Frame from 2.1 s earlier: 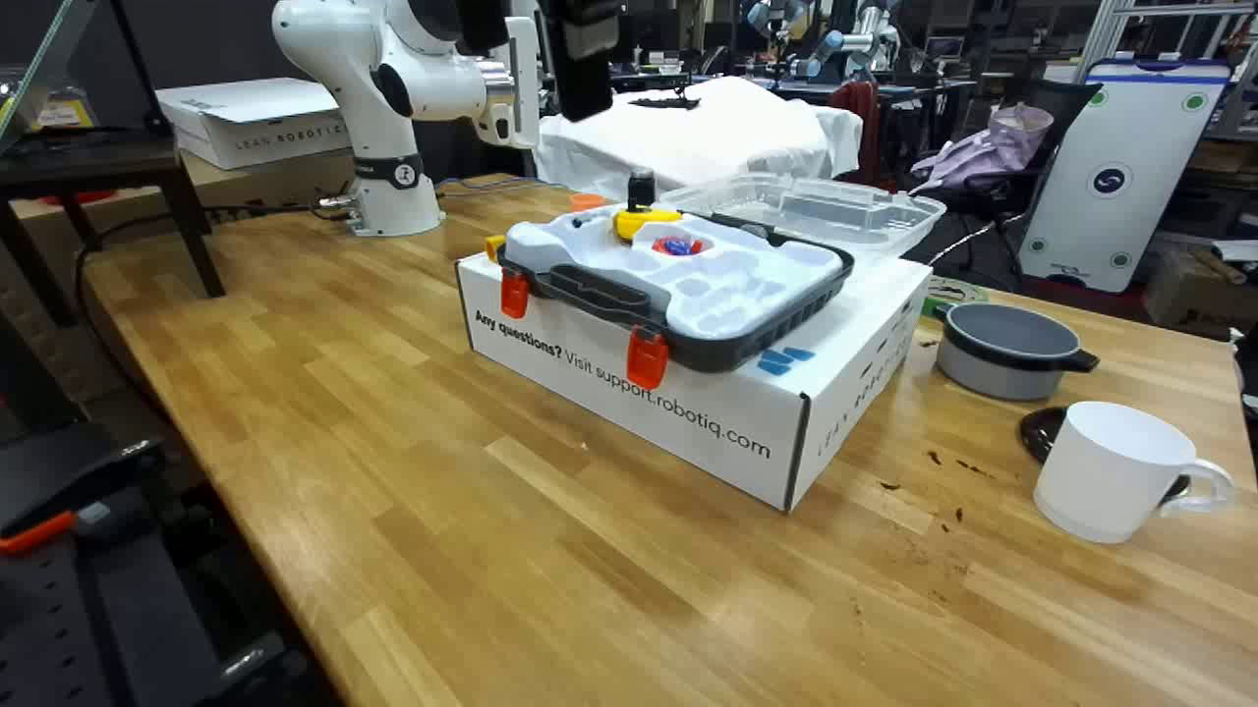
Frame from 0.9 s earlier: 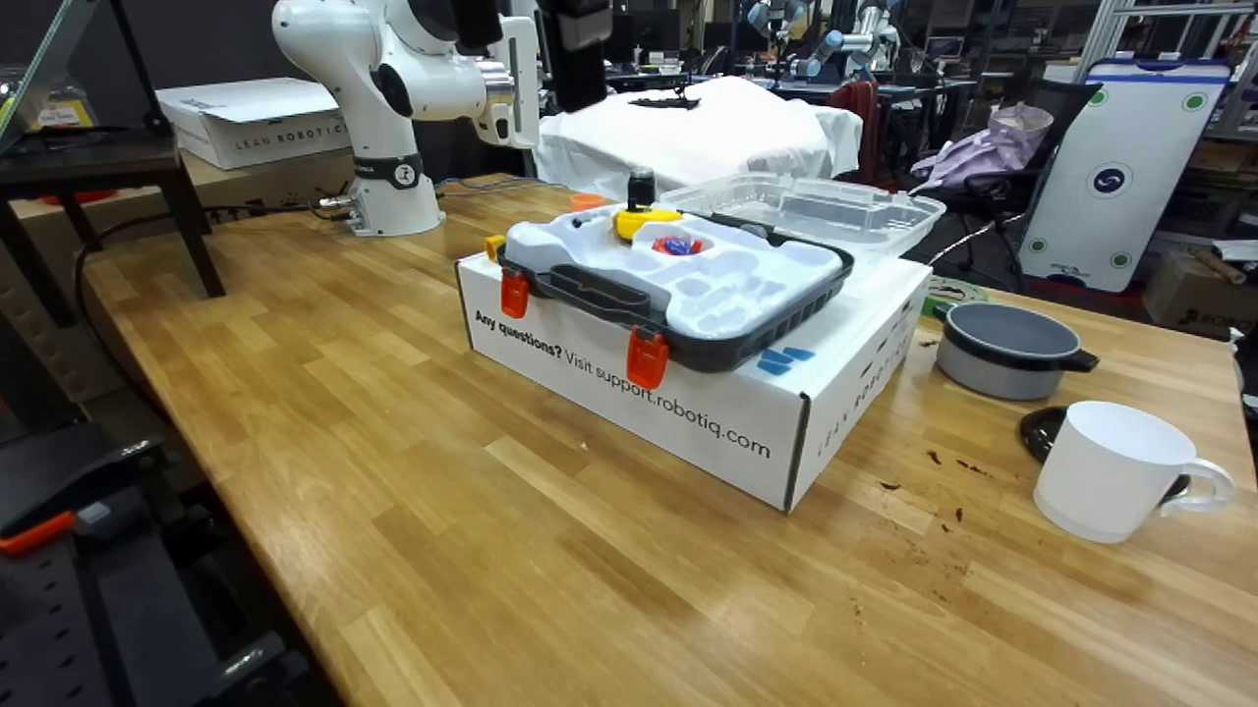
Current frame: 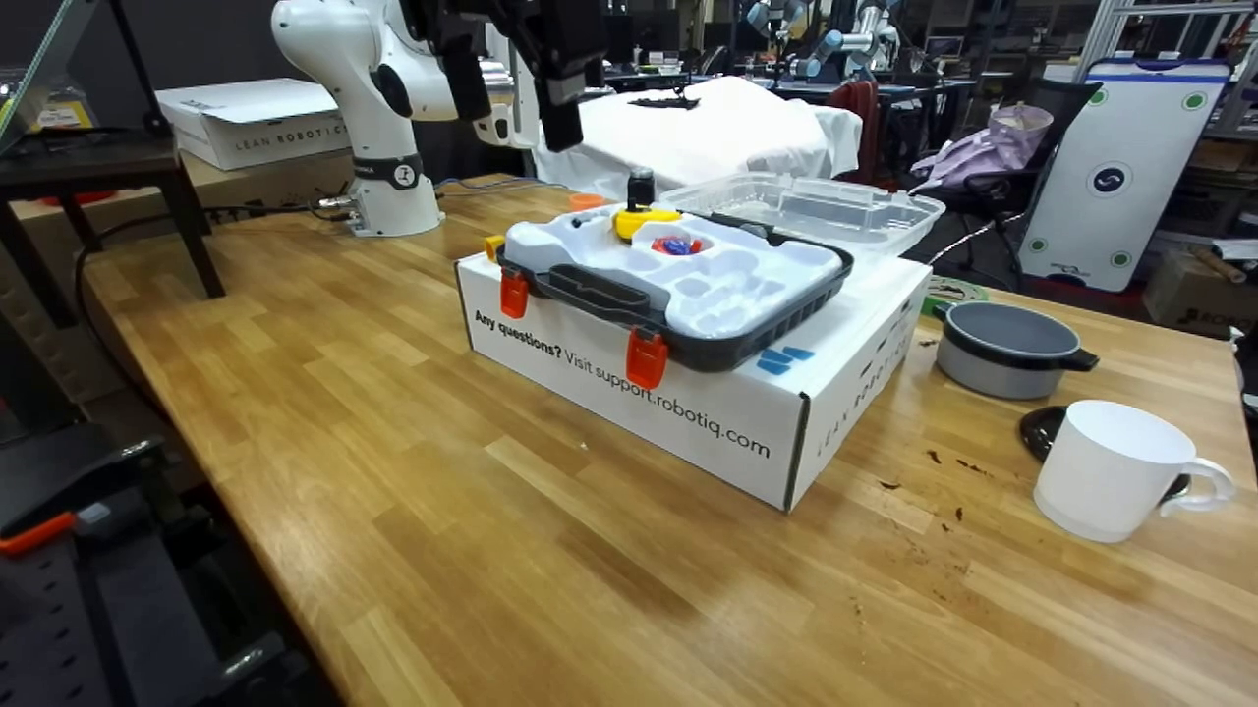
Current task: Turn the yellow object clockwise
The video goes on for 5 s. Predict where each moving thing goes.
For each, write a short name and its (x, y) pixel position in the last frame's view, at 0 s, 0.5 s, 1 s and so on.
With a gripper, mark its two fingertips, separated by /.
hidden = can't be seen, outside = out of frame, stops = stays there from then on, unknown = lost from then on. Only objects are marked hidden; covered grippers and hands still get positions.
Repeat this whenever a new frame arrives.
gripper: (561, 137)/(476, 115) (555, 135)/(471, 114) (537, 116)/(471, 109) (549, 126)/(489, 120) (538, 125)/(482, 117) (511, 103)/(465, 107) (510, 134)/(472, 138) (513, 140)/(476, 143) (503, 148)/(468, 145) (500, 188)/(468, 179) (511, 204)/(478, 195)

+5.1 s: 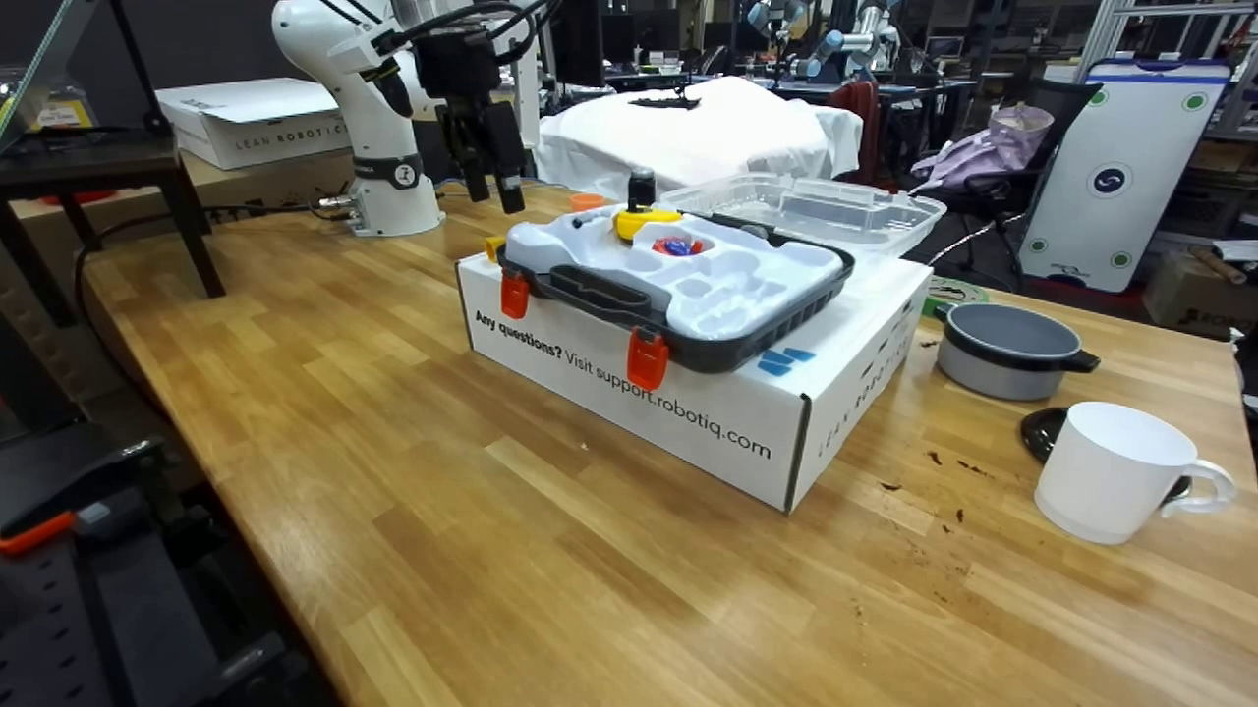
gripper: (514, 208)/(481, 198) (516, 217)/(483, 208) (514, 221)/(481, 212) (522, 223)/(487, 214) (531, 233)/(496, 224) (538, 243)/(509, 235) (531, 249)/(519, 245) (539, 242)/(527, 238) (542, 239)/(531, 236) (535, 241)/(527, 237) (520, 232)/(516, 229)

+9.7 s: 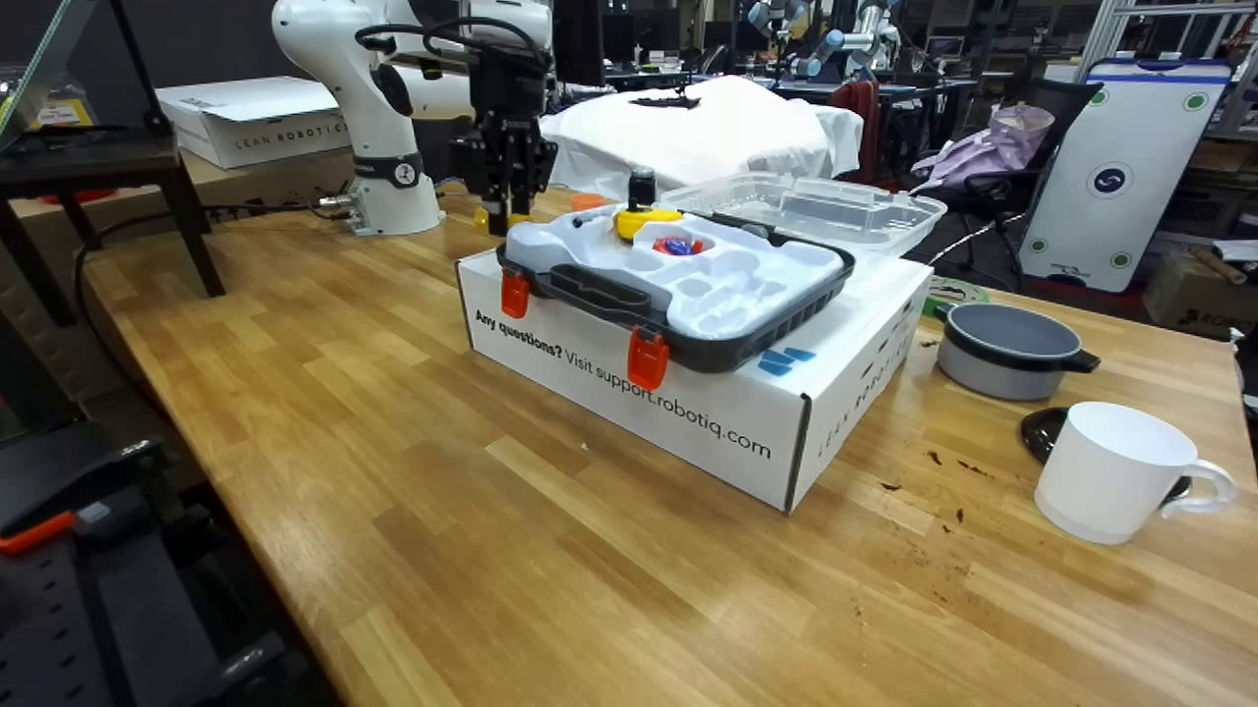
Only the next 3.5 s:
yellow plastic toy tool: (503, 226) (503, 226) (503, 226) (504, 231) (517, 243) stops
gripper: (501, 234)/(519, 230) (501, 234)/(520, 230) (501, 234)/(519, 231) (501, 240)/(519, 236) (513, 249)/(531, 246) (523, 250)/(541, 246) (509, 247)/(550, 240) (484, 219)/(536, 210)

